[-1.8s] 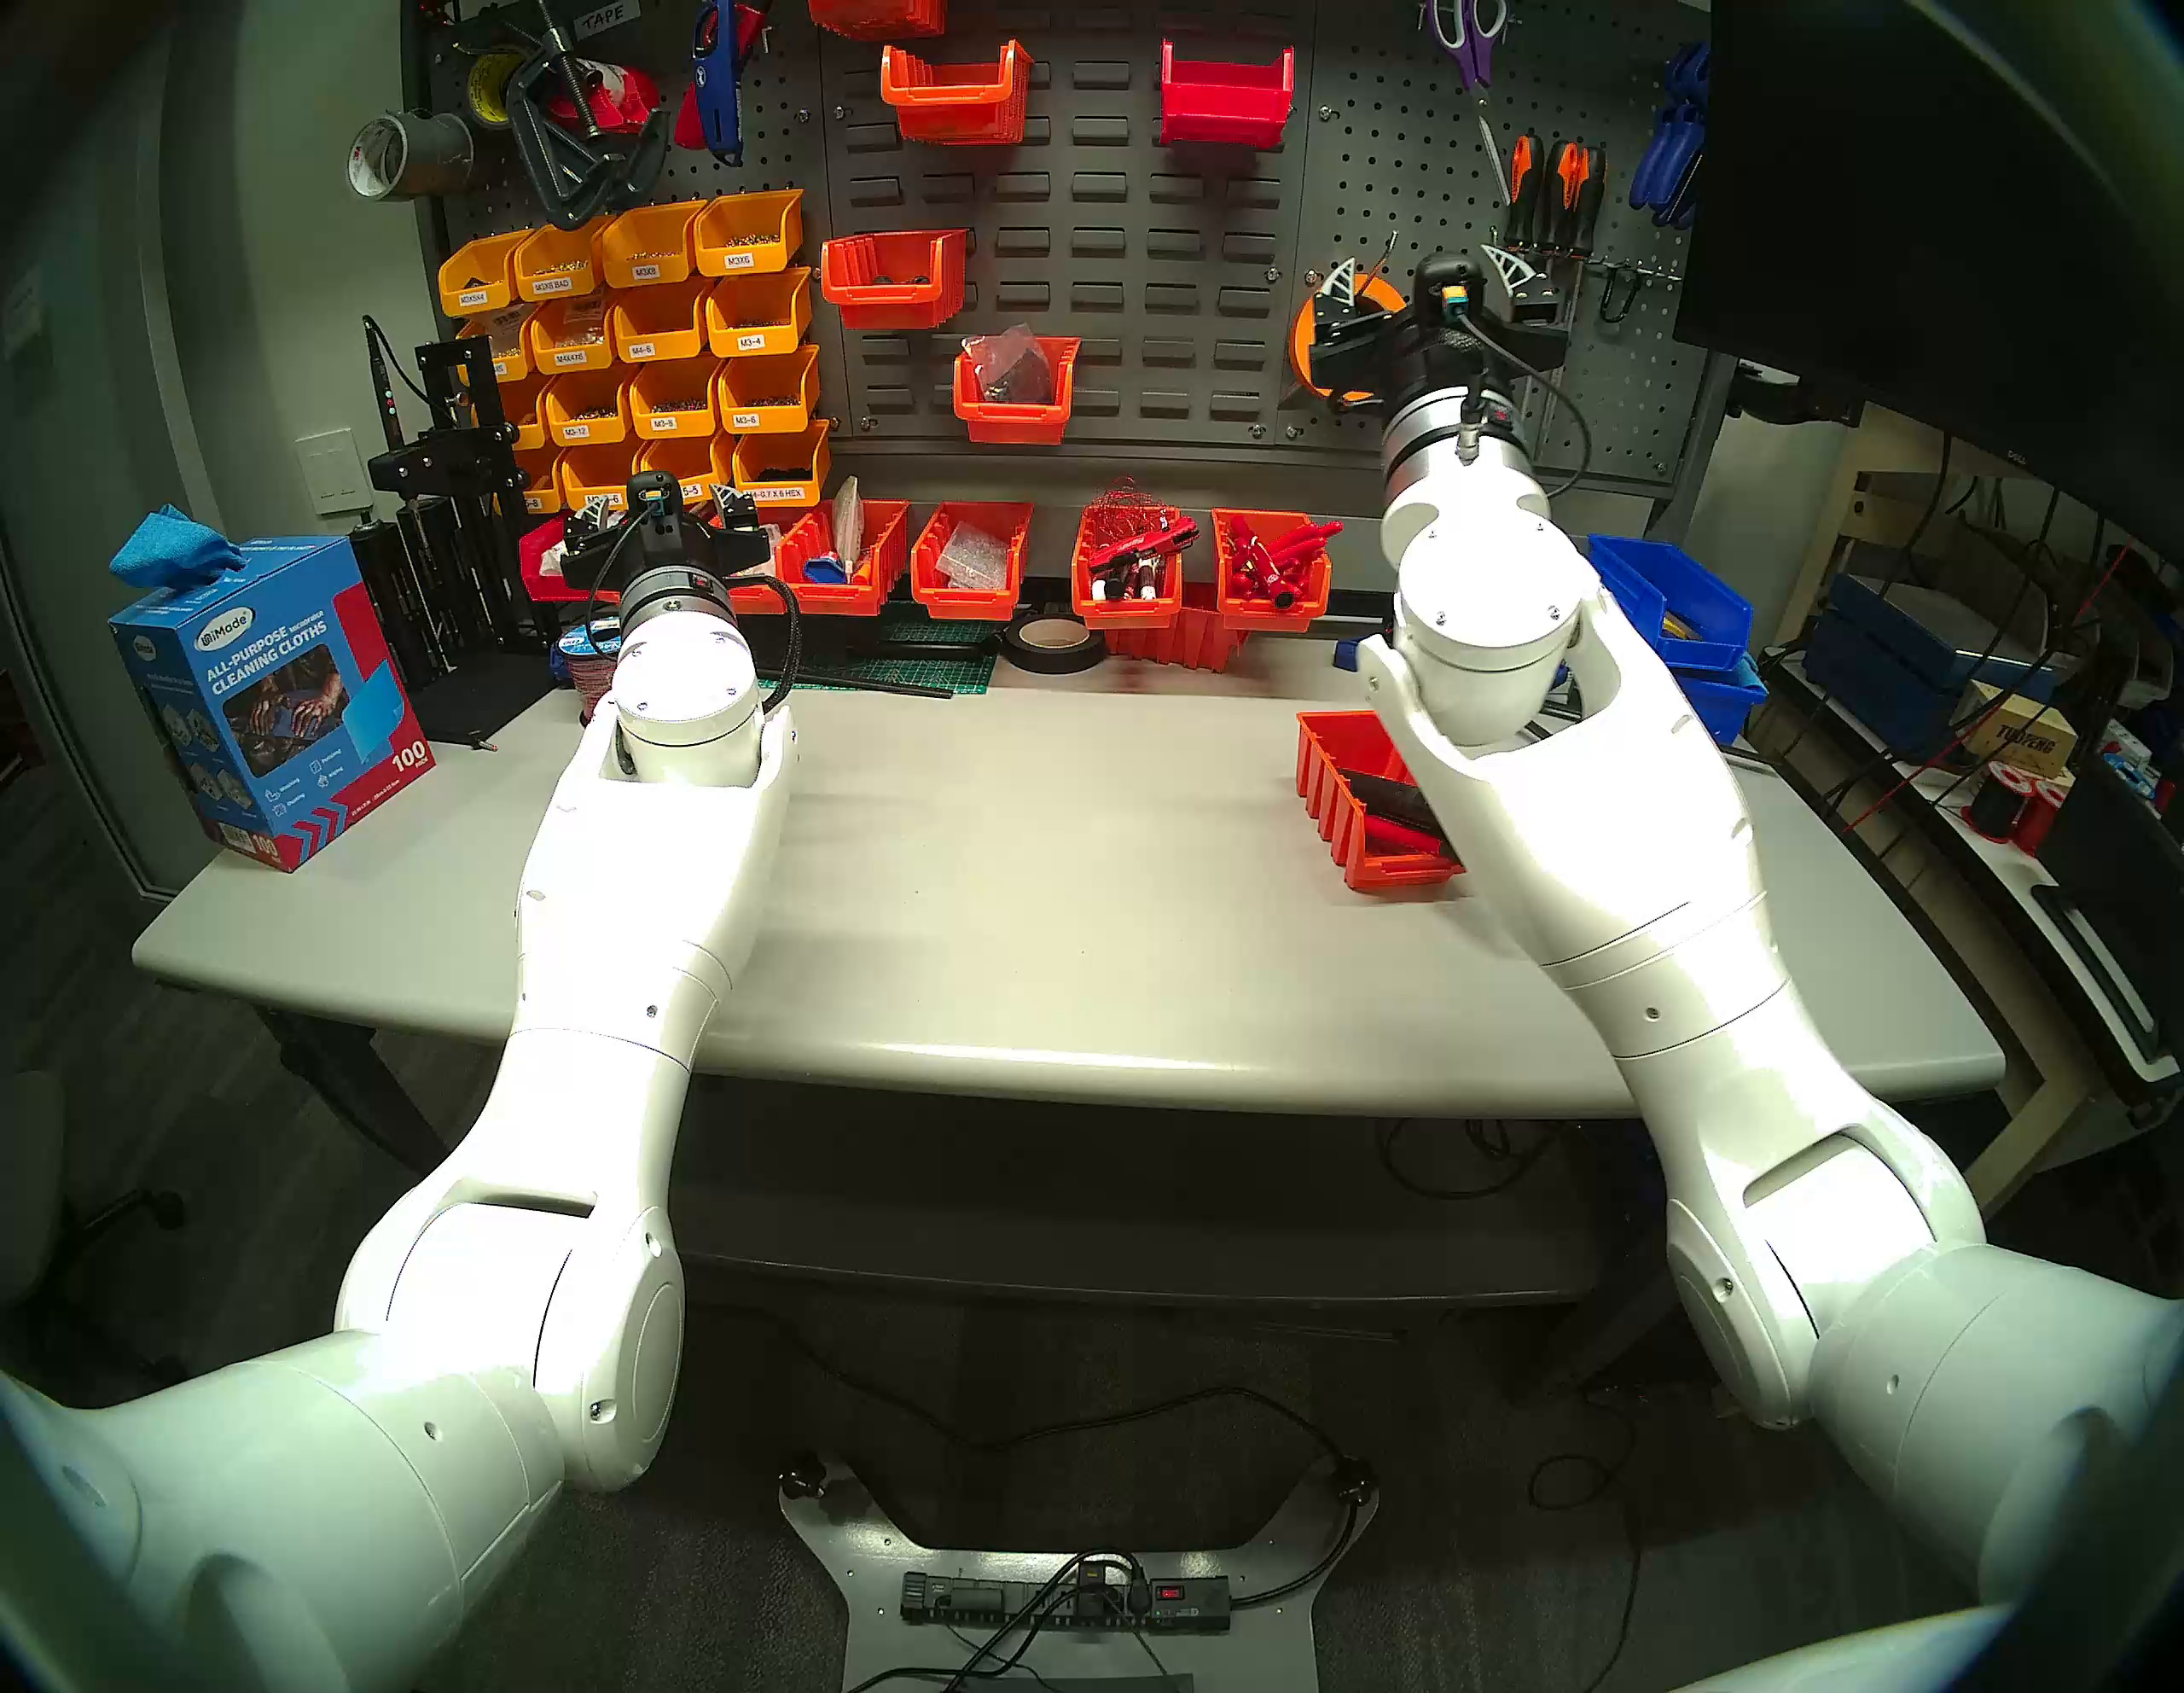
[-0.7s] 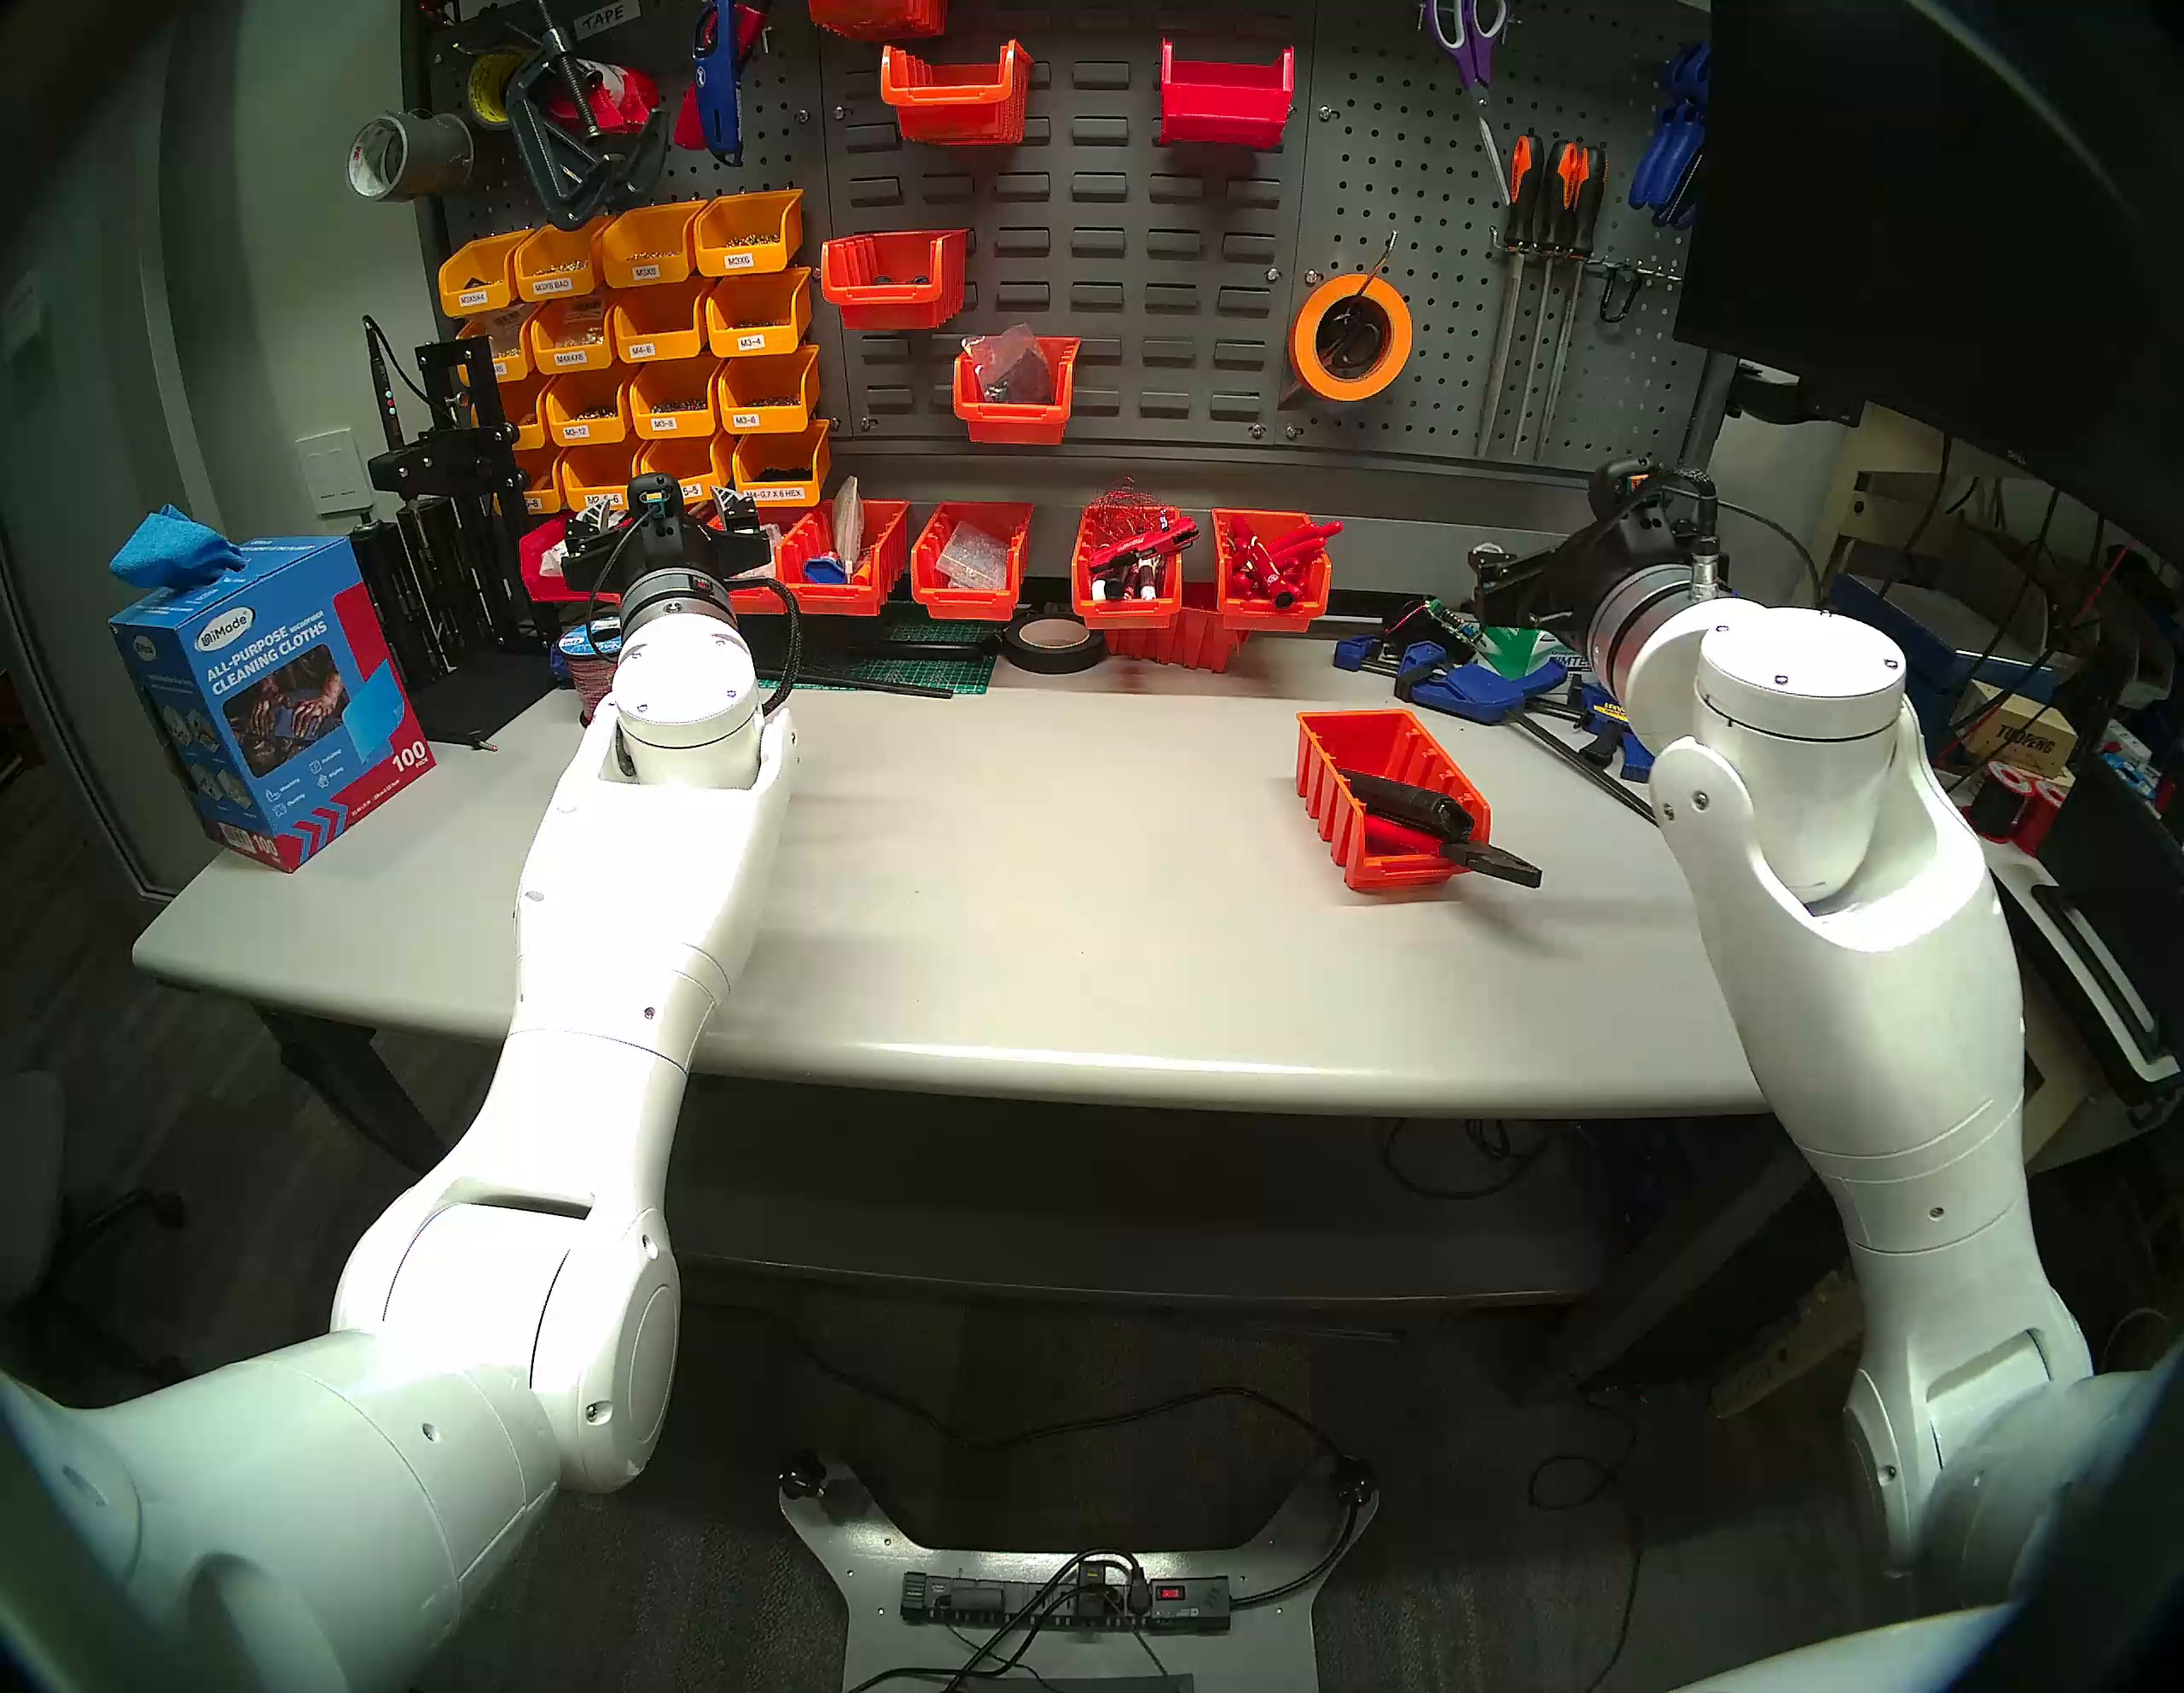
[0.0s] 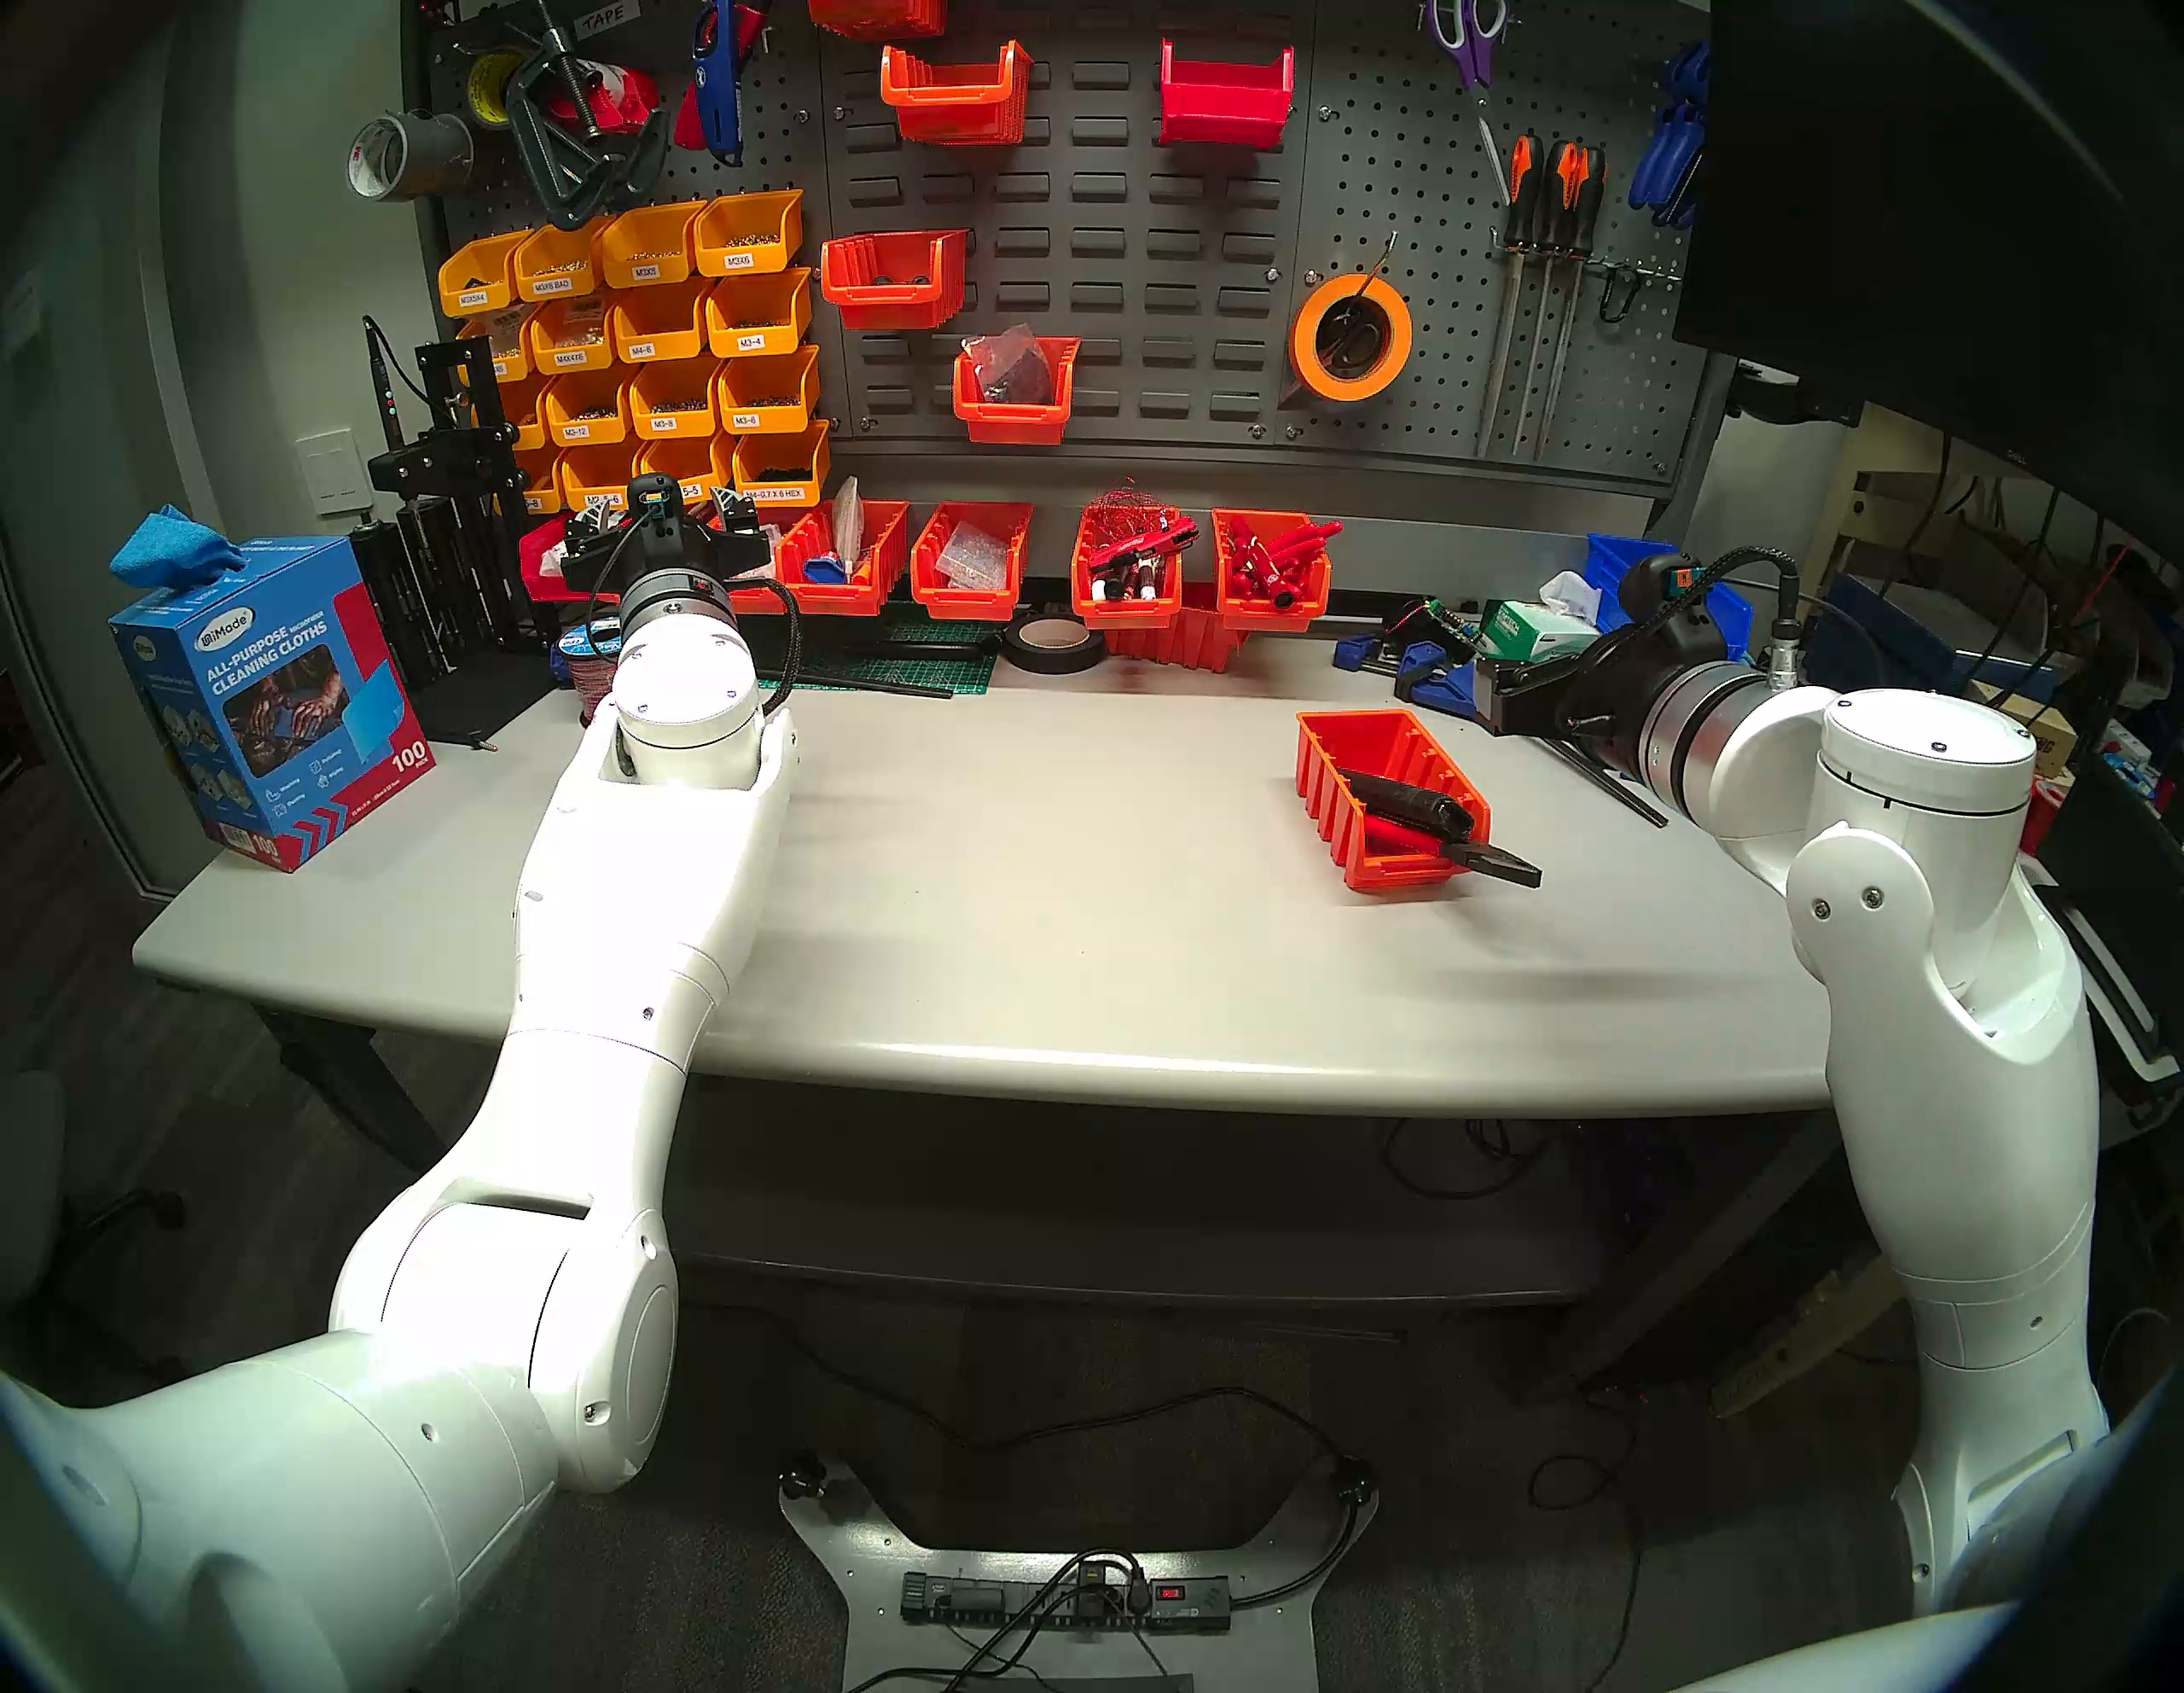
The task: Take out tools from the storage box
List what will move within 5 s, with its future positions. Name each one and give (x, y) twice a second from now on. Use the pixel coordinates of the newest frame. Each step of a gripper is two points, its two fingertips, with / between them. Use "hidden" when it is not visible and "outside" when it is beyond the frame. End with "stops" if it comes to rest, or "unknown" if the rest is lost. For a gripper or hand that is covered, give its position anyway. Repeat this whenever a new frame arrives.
robot's right gripper: (1633, 667)/(1514, 678) (1546, 725)/(1435, 734) (1540, 704)/(1428, 723) (1569, 725)/(1455, 745) (1561, 735)/(1449, 752) (1490, 745)/(1385, 779) (1502, 718)/(1404, 783) (1485, 713)/(1402, 802) (1526, 716)/(1445, 799) (1508, 722)/(1437, 810) (1514, 722)/(1453, 816)

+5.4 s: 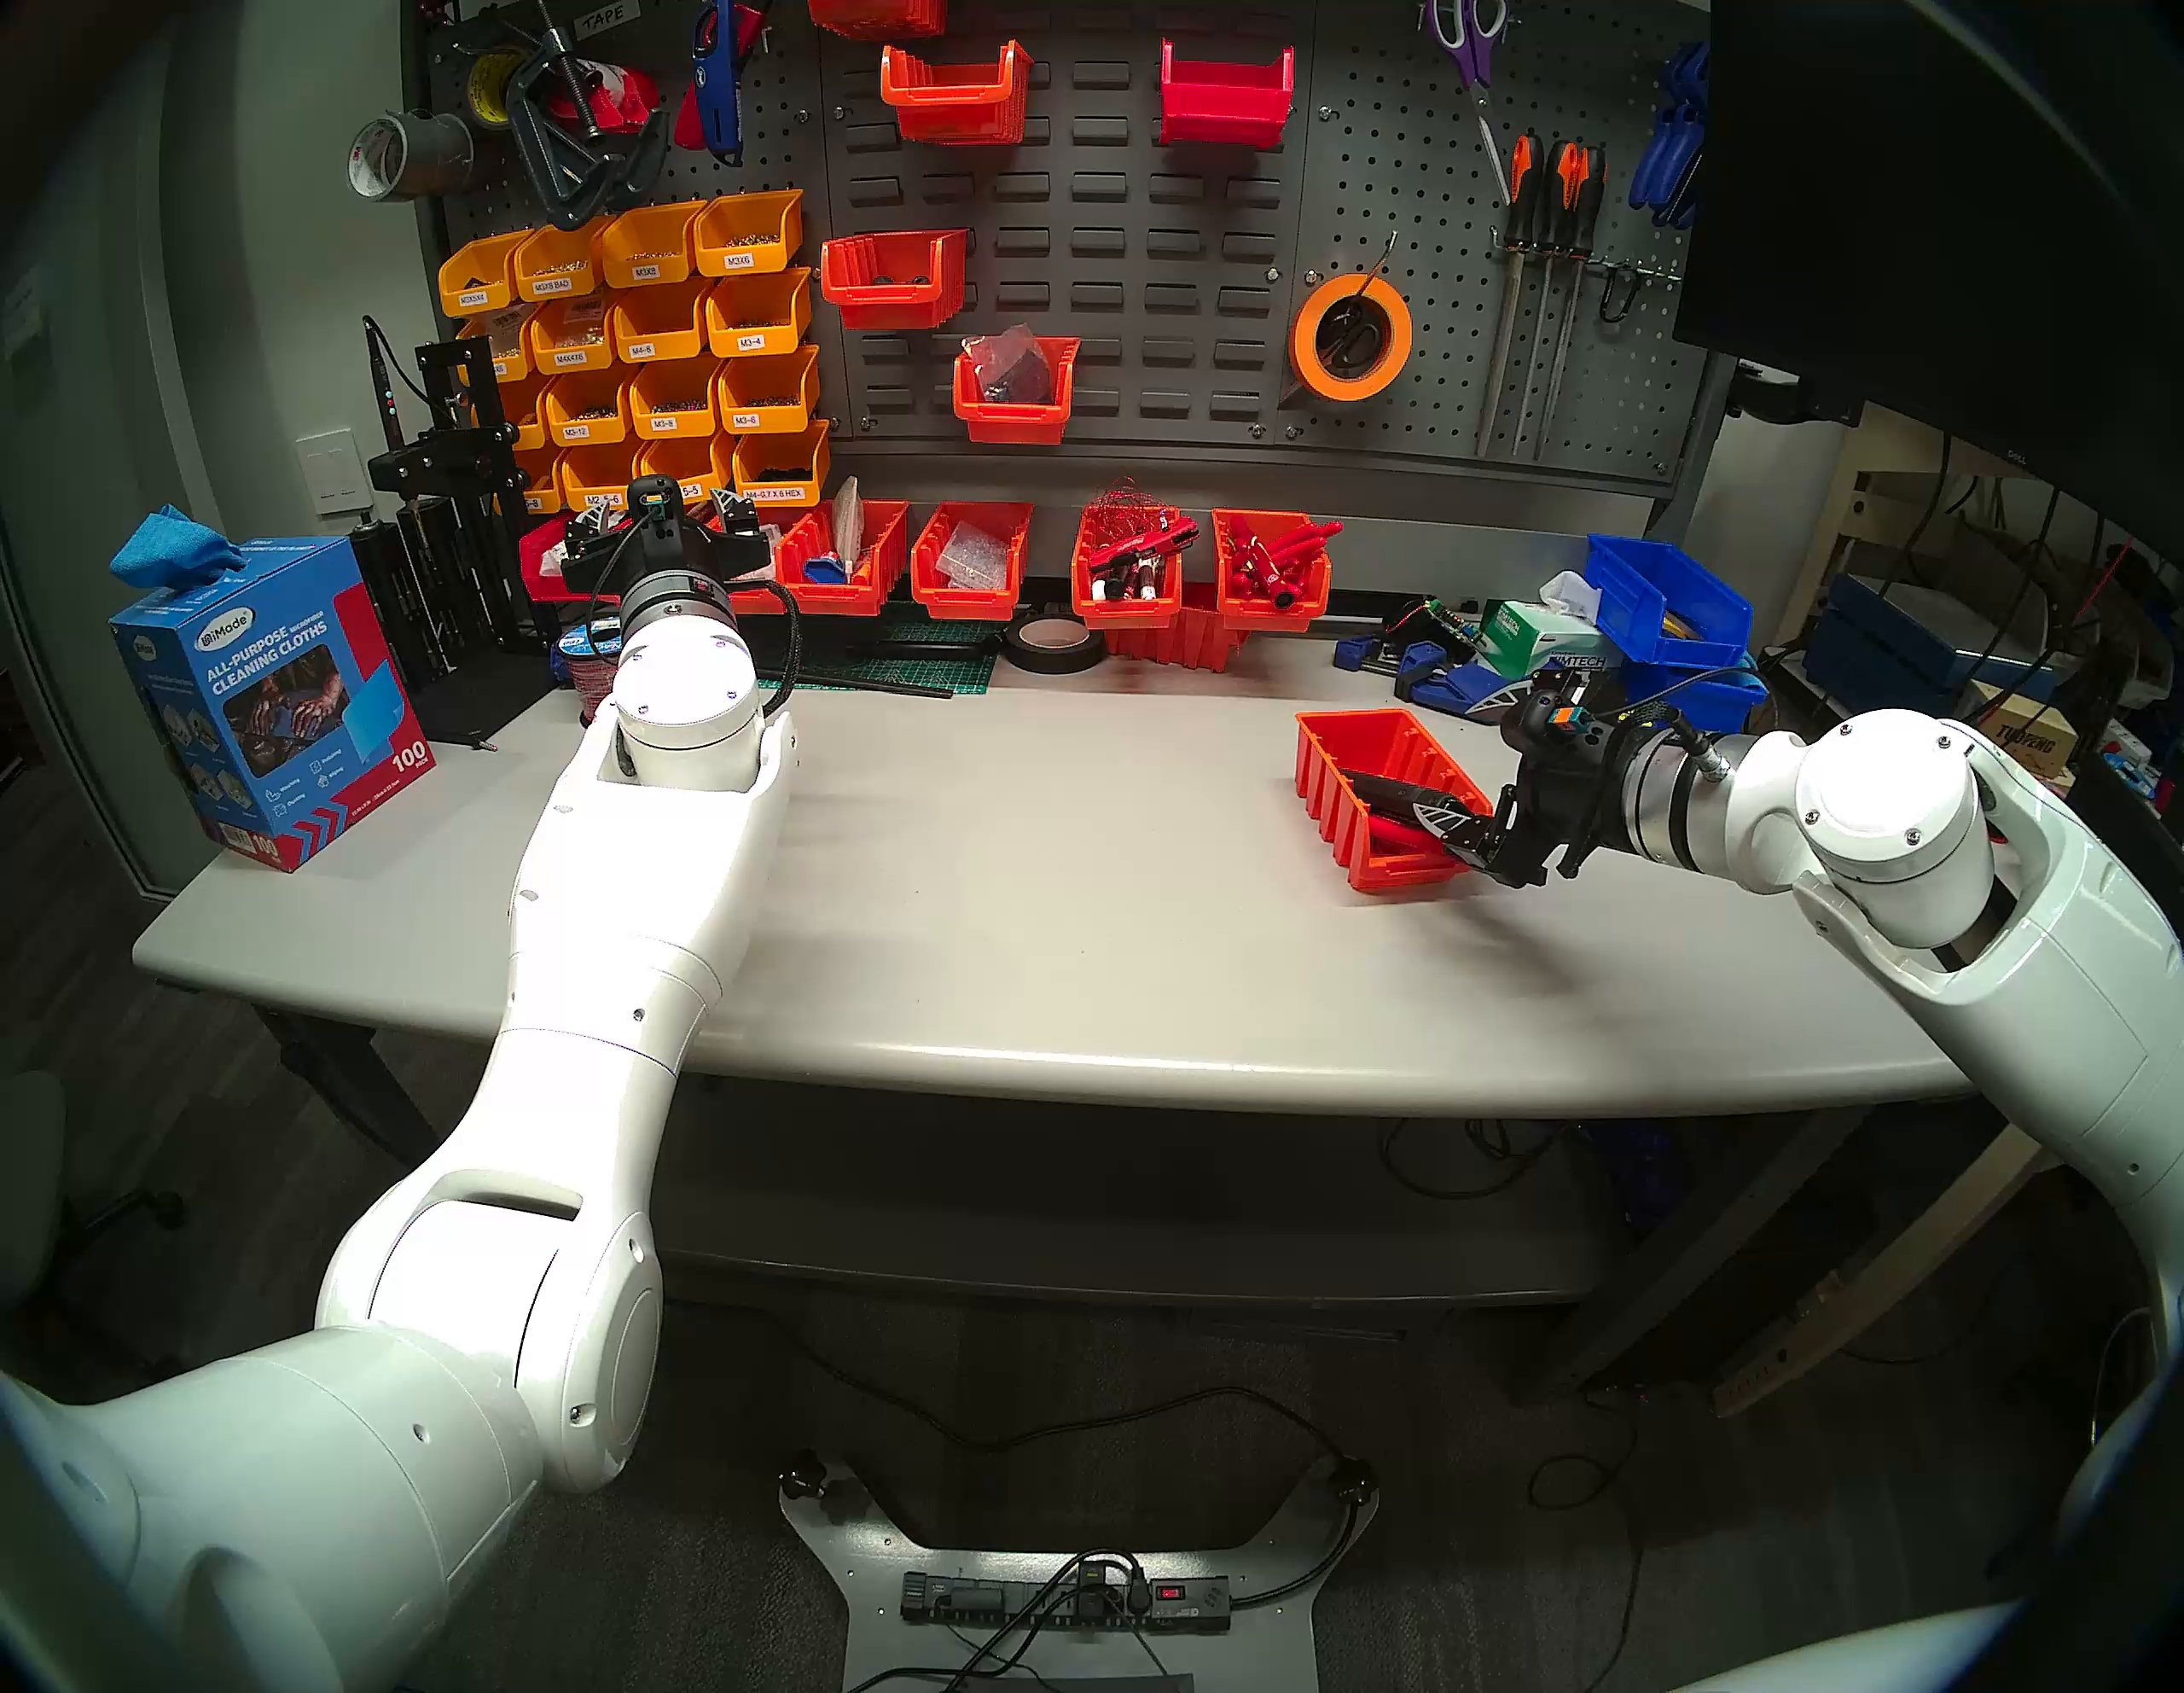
black hand tool: (1440, 826) (1439, 822) (1438, 816) (1443, 819) (1443, 816) (1443, 813) (1443, 812) (1445, 812) (1447, 812) (1428, 796) (1431, 733)
robot's right gripper: (1515, 722)/(1460, 817) (1503, 745)/(1466, 823) (1480, 763)/(1461, 811) (1464, 761)/(1457, 780) (1483, 732)/(1457, 805) (1482, 759)/(1468, 804) (1488, 758)/(1470, 815) (1498, 771)/(1482, 828) (1488, 774)/(1473, 824) (1467, 770)/(1456, 809) (1470, 724)/(1466, 735)

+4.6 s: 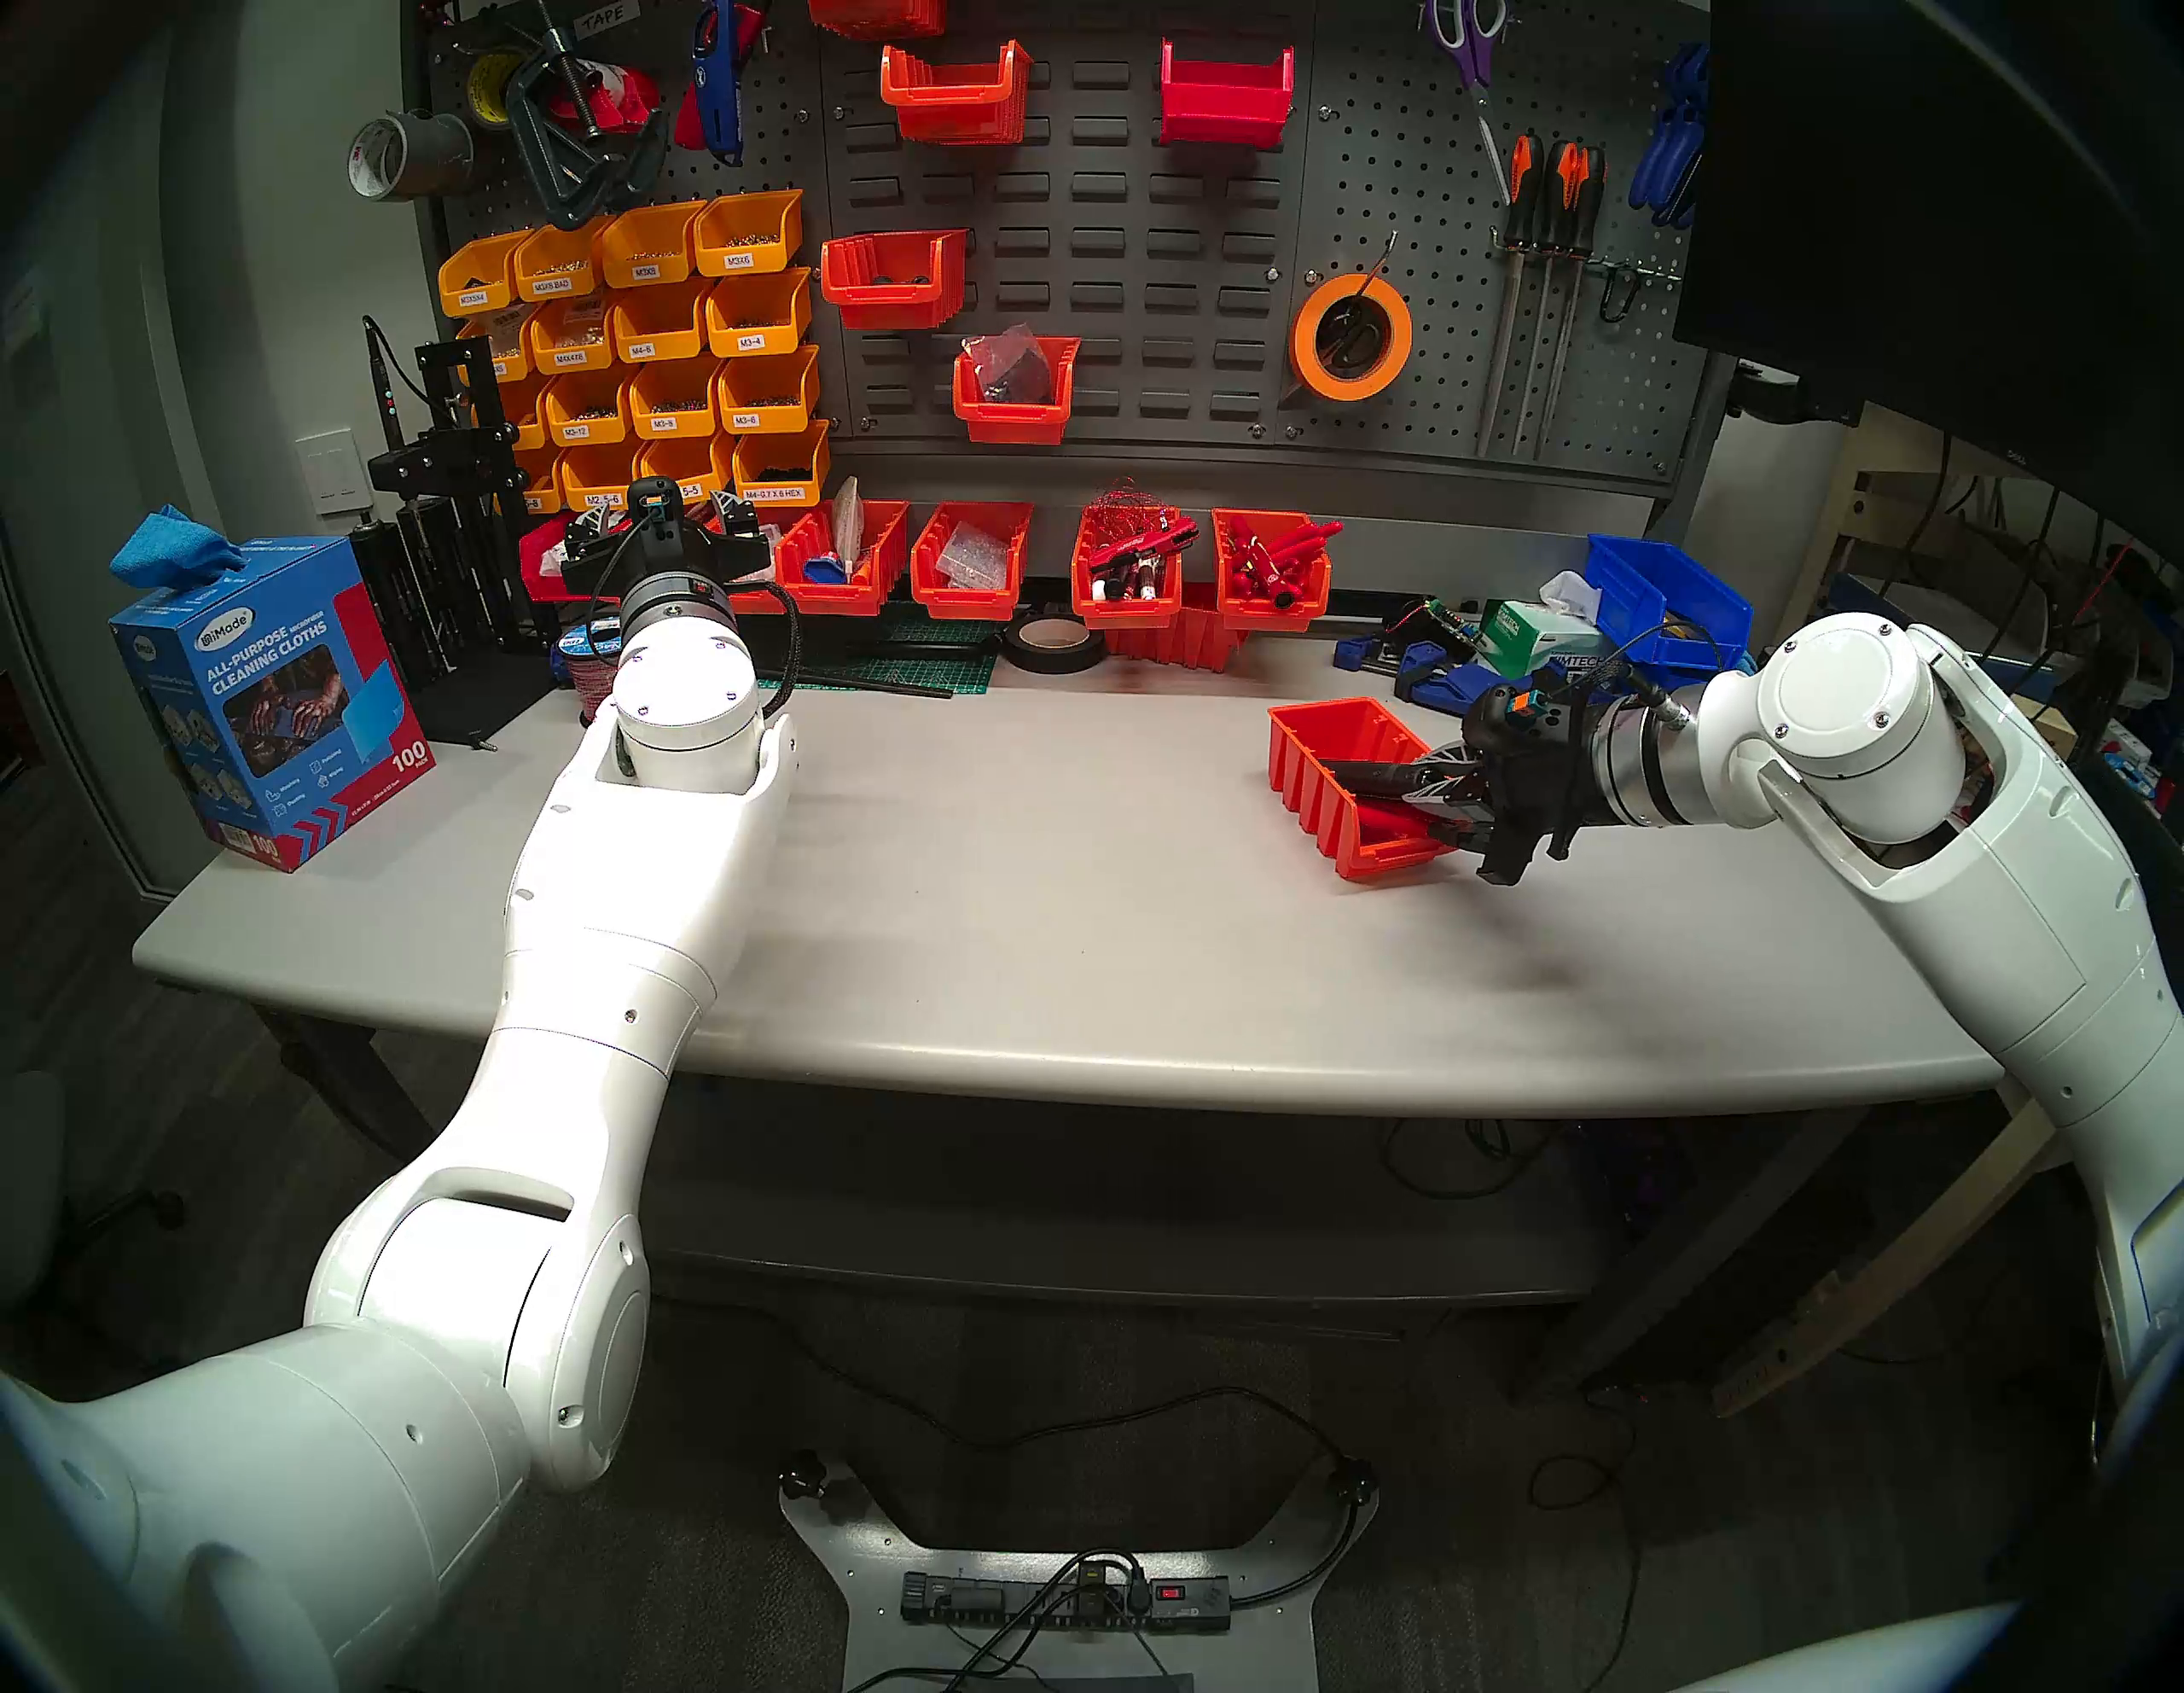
red storage bin: (1362, 785) (1373, 760) (1377, 747) stops
black hand tool: (1423, 792) (1434, 712) (1431, 634) (1380, 575) (1283, 574) (1197, 618) (1099, 669) (1048, 777) (1048, 833) (1048, 860) (1048, 870)
red-handled pliers: (1372, 816) (1377, 793) (1379, 779) (1379, 771) (1379, 771) (1379, 771) hidden hidden hidden hidden hidden
robot's right gripper: (1461, 766)/(1451, 798) (1481, 700)/(1476, 711) (1496, 628)/(1490, 638) (1447, 561)/(1441, 571) (1343, 561)/(1339, 569) (1257, 611)/(1253, 619) (1152, 667)/(1148, 676) (1104, 771)/(1103, 781) (1124, 824)/(1126, 833) (1140, 779)/(1154, 897) (1192, 737)/(1201, 857)

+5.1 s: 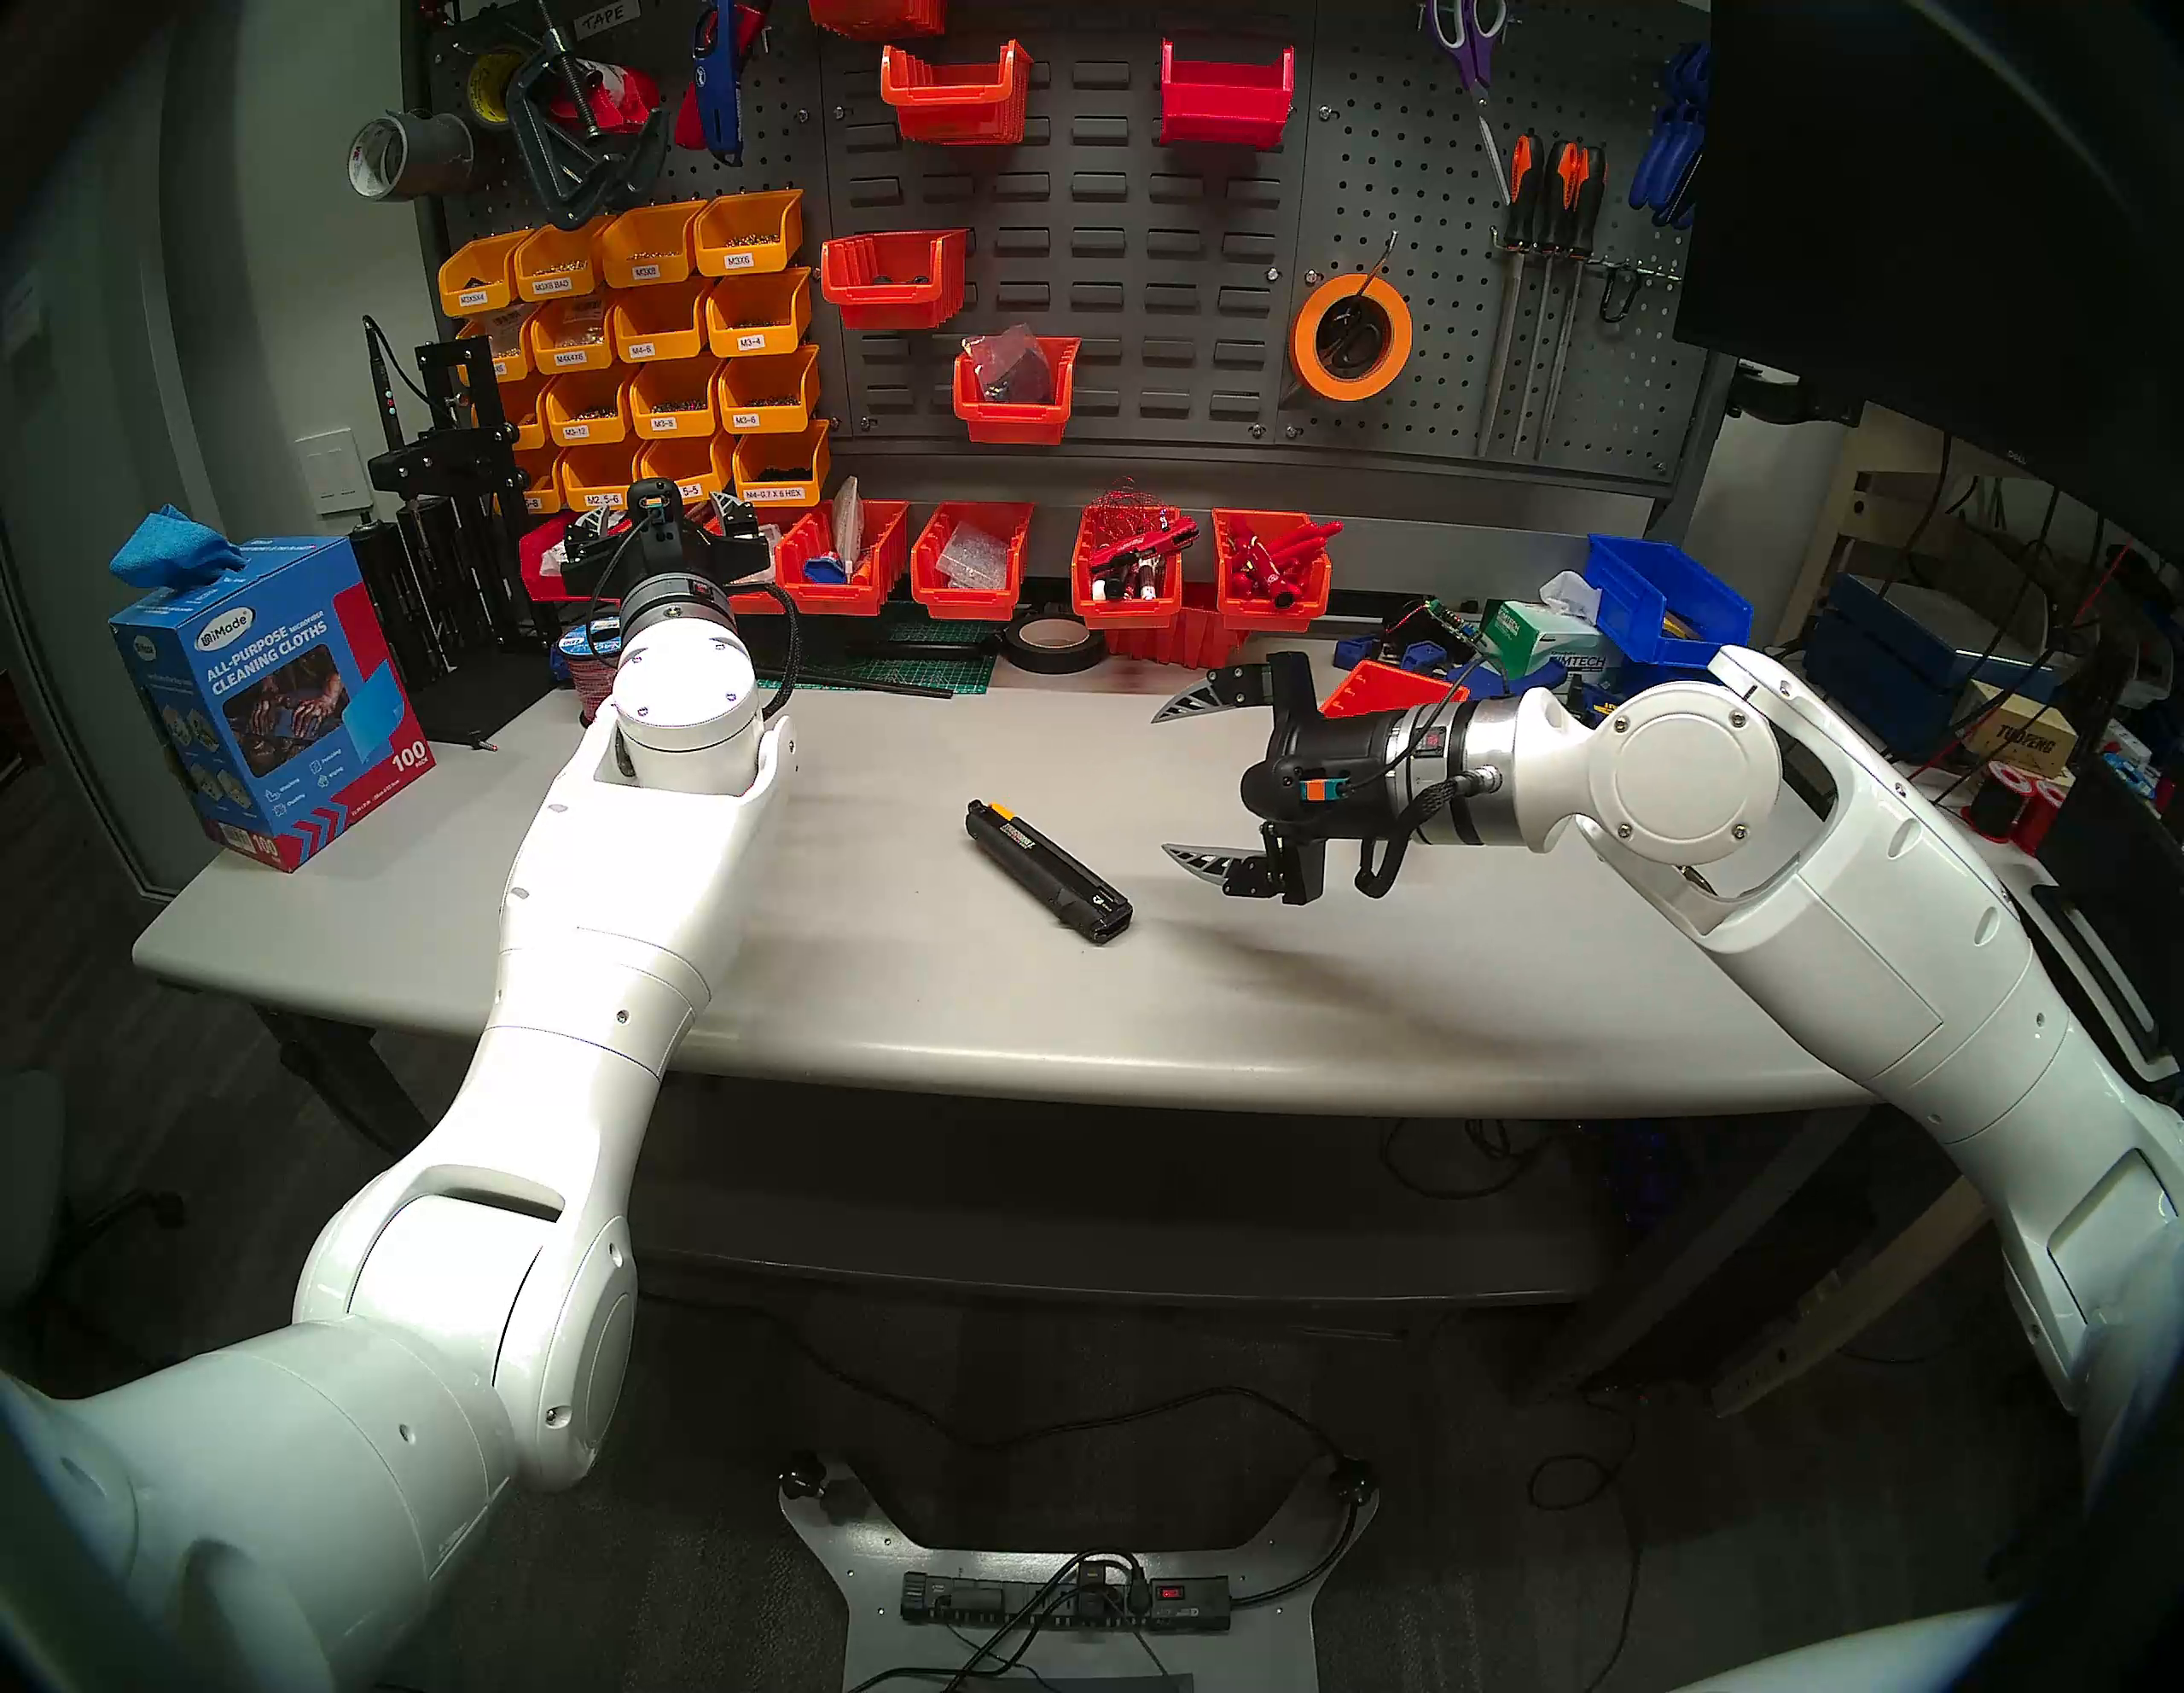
red-handled pliers: hidden hidden (1379, 771) (1379, 771) (1379, 771) (1375, 765) (1375, 765) (1379, 761) (1357, 731) (1335, 700) (1294, 680)
robot's right gripper: (1211, 721)/(1218, 842) (1313, 705)/(1318, 823) (1392, 726)/(1402, 842) (1433, 720)/(1441, 828) (1435, 719)/(1440, 822) (1426, 746)/(1430, 819) (1427, 774)/(1429, 806) (1433, 783)/(1434, 786) (1431, 738)/(1431, 741) (1418, 697)/(1418, 700) (1349, 698)/(1349, 701)

